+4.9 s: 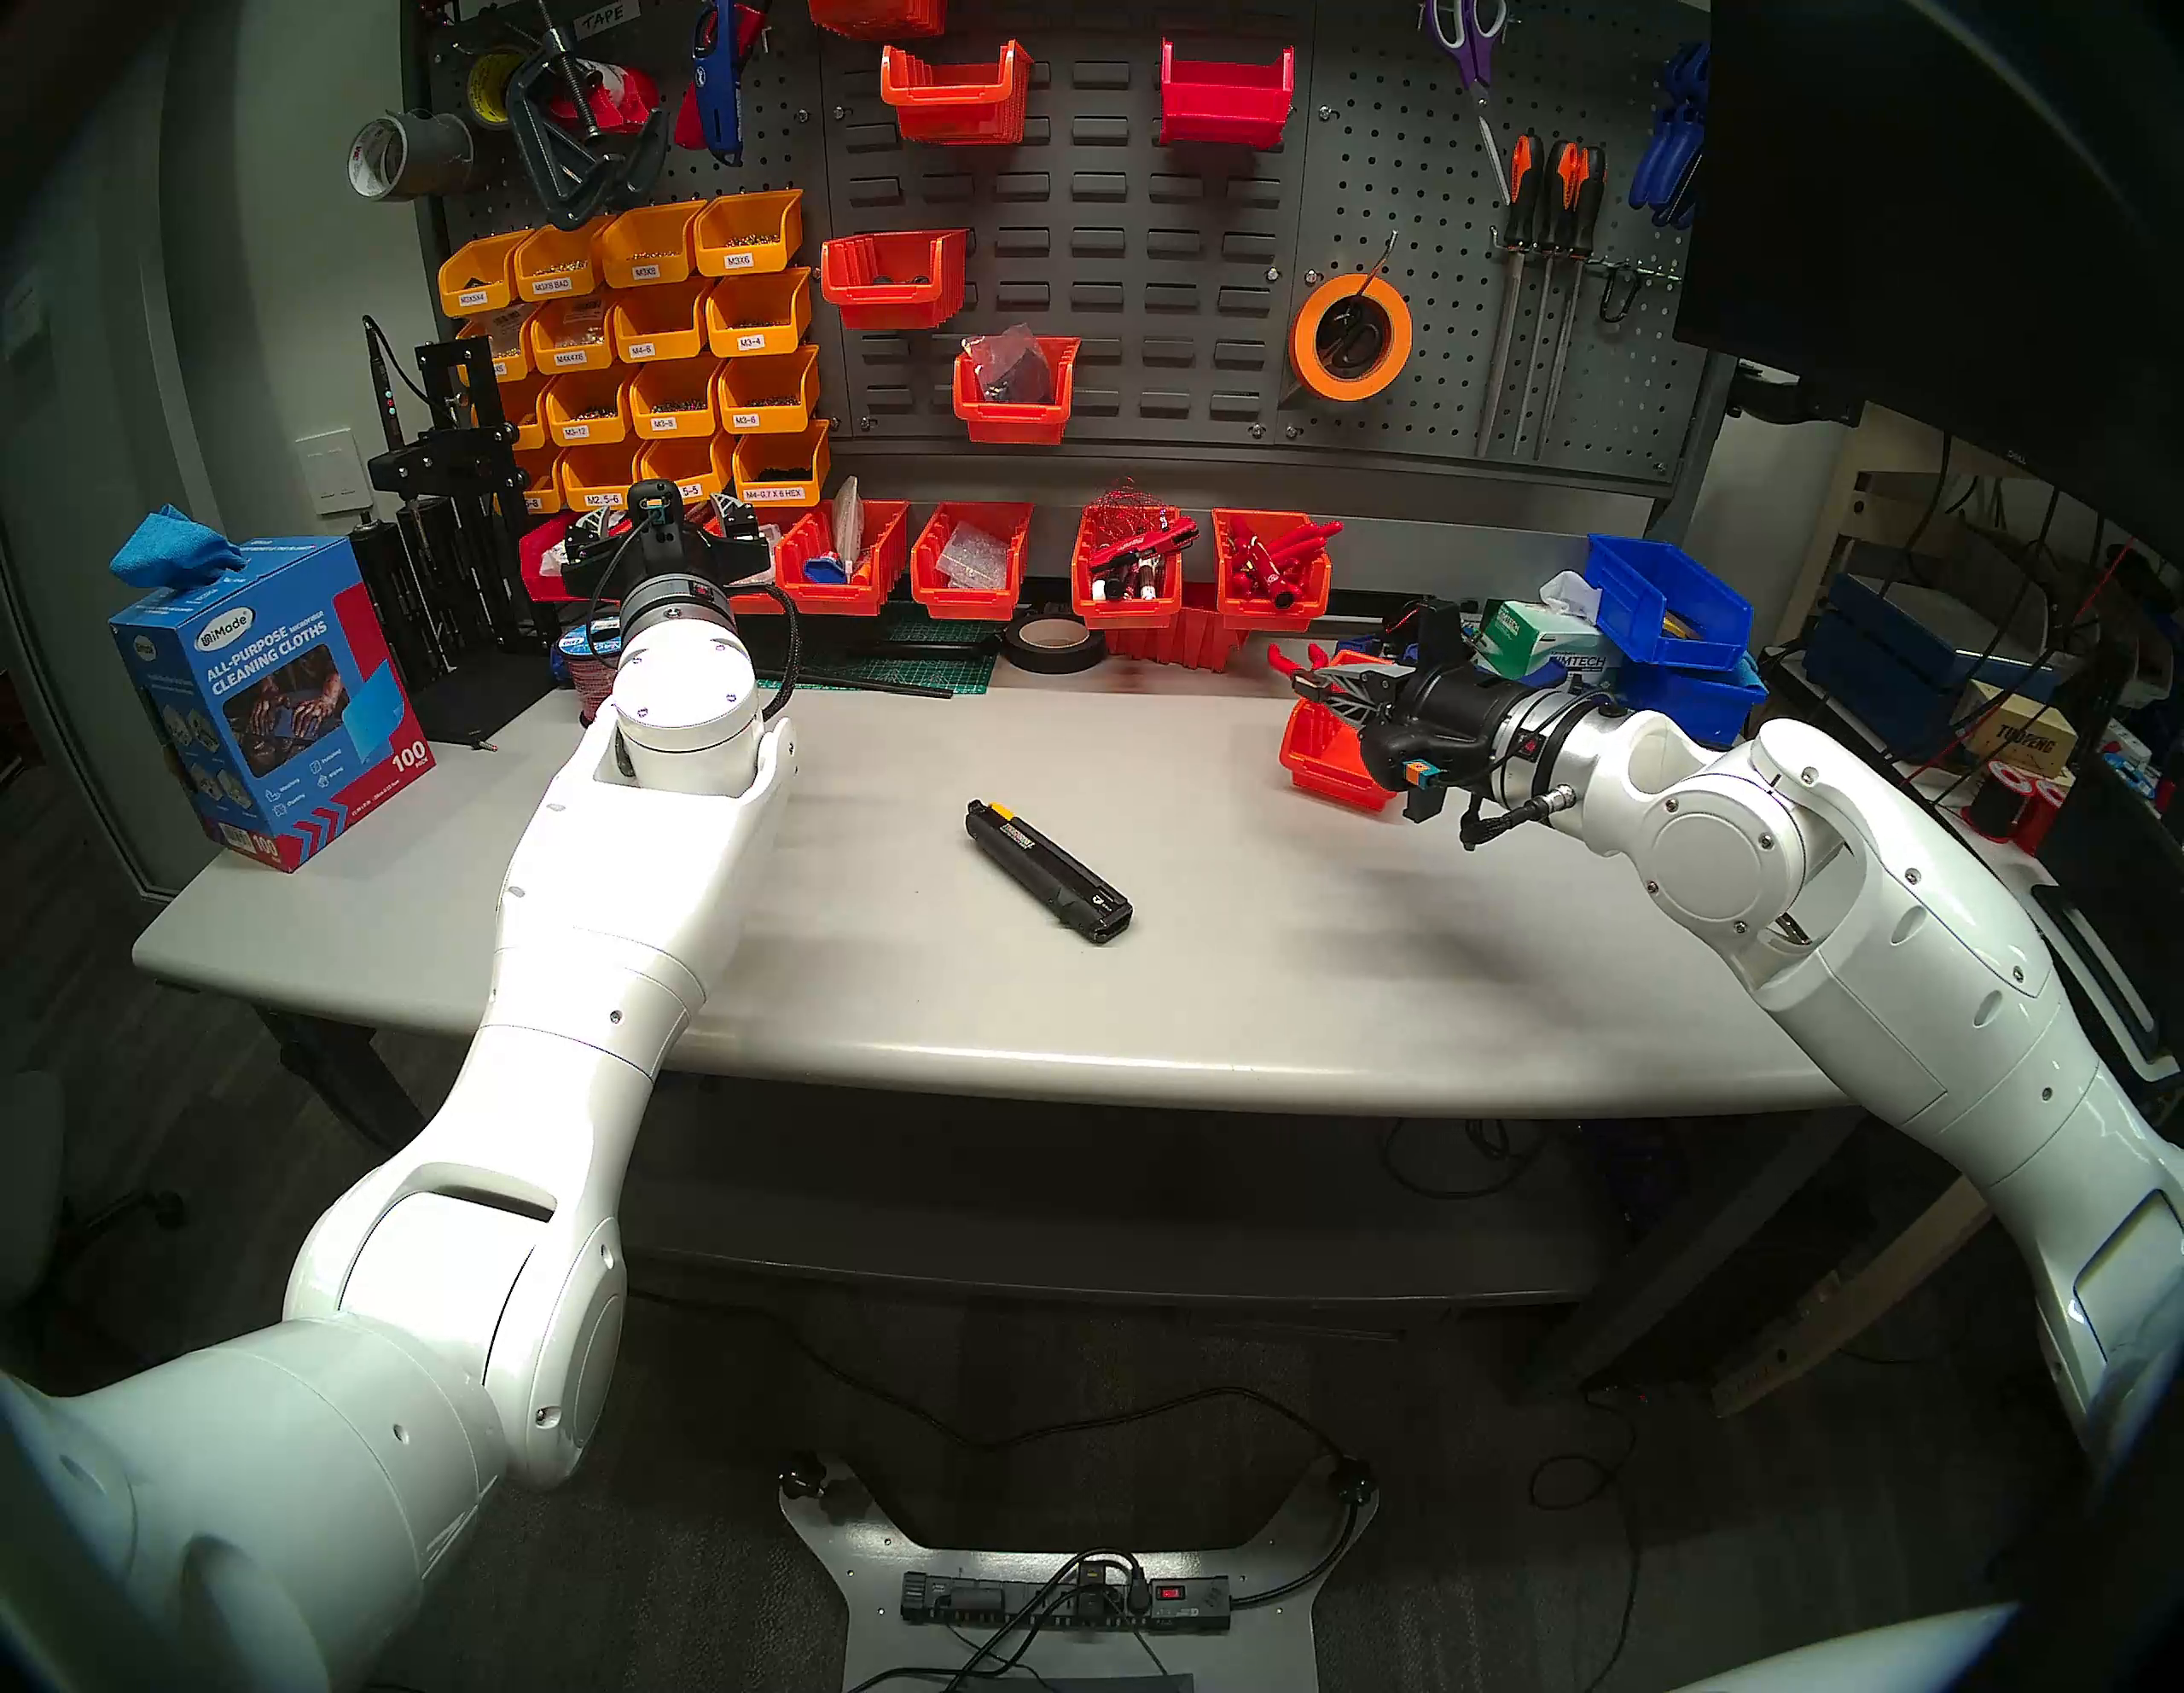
red-handled pliers: (1317, 676) (1200, 695) (1107, 751) (1068, 817) (1078, 847) stops
robot's right gripper: (1366, 693)/(1366, 696) (1264, 718)/(1264, 721) (1158, 742)/(1158, 745) (1138, 839)/(1138, 842) (1160, 846)/(1160, 882) (1175, 793)/(1176, 915) (1244, 716)/(1237, 848) (1421, 478)/(1371, 604) (1641, 372)/(1561, 475) (1800, 388)/(1711, 464) (1849, 419)/(1758, 474)

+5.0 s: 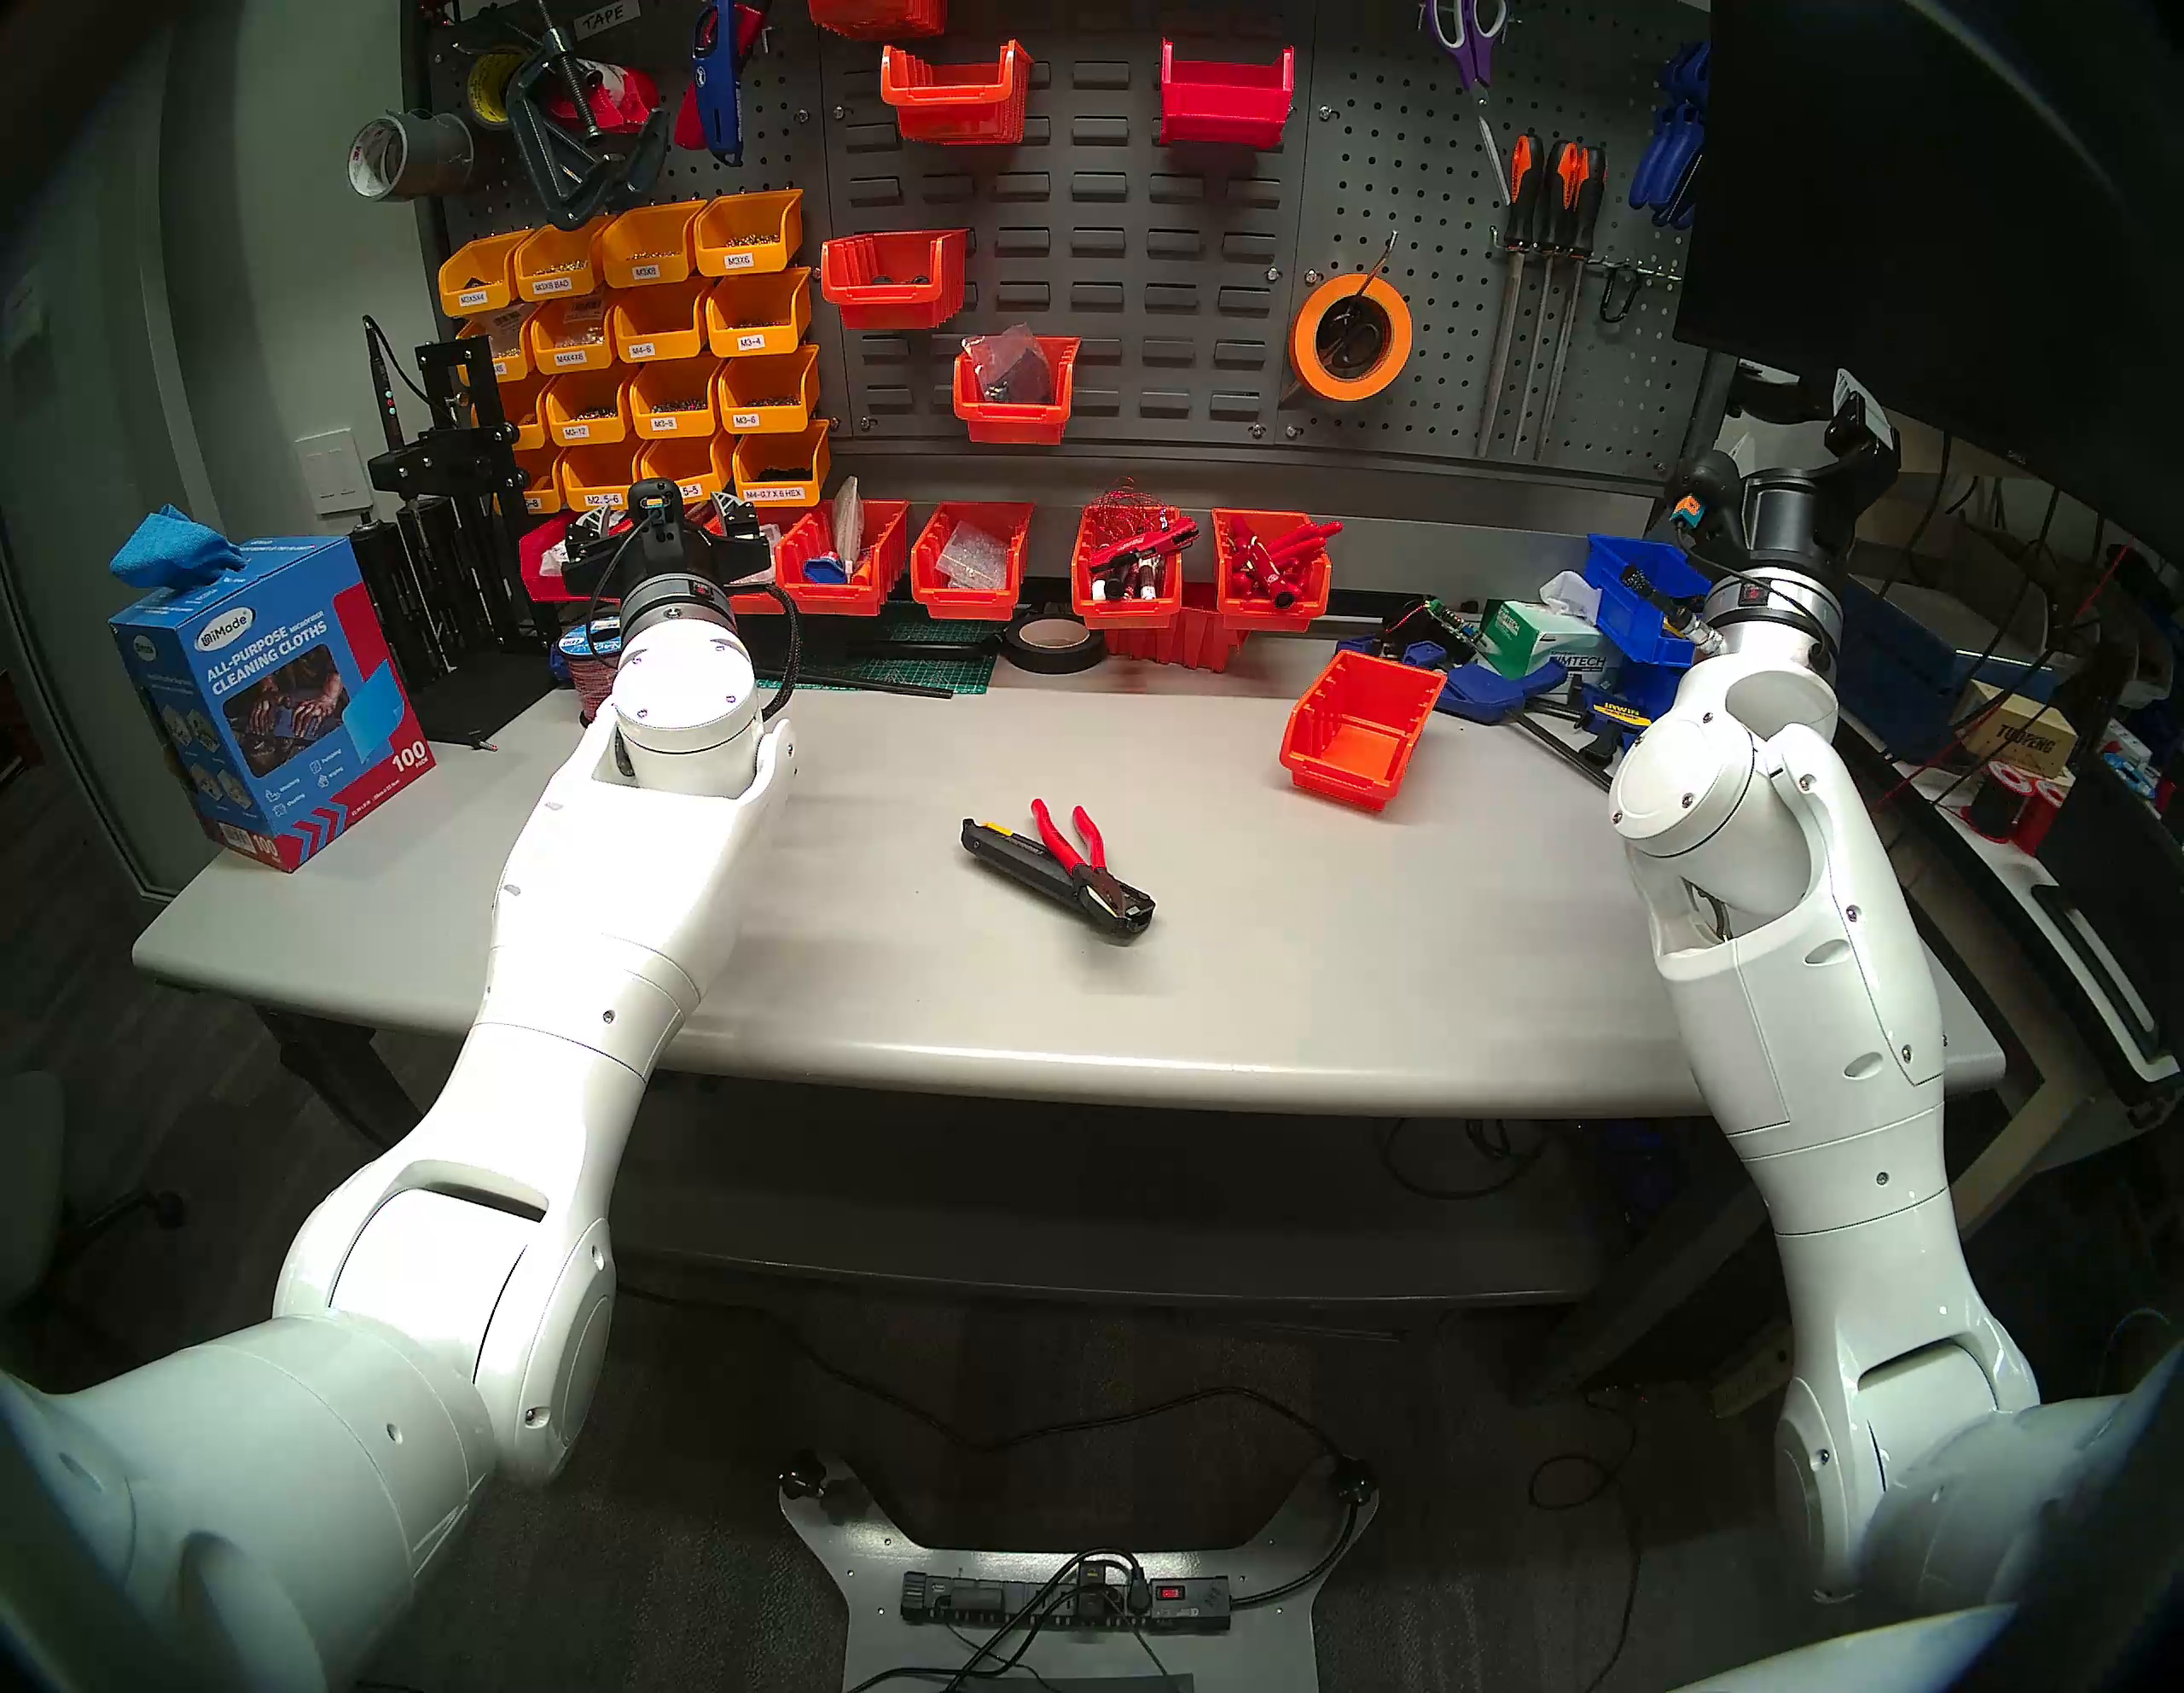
robot's left gripper: (611, 520)/(714, 508) (690, 468)/(792, 461) (849, 462)/(940, 454) (1019, 549)/(1097, 541) (1079, 624)/(1159, 620) (1114, 674)/(1198, 679) (1142, 686)/(1228, 695) (1162, 686)/(1252, 700) (1171, 673)/(1262, 688) (1161, 619)/(1249, 637) (1229, 632)/(1313, 663)

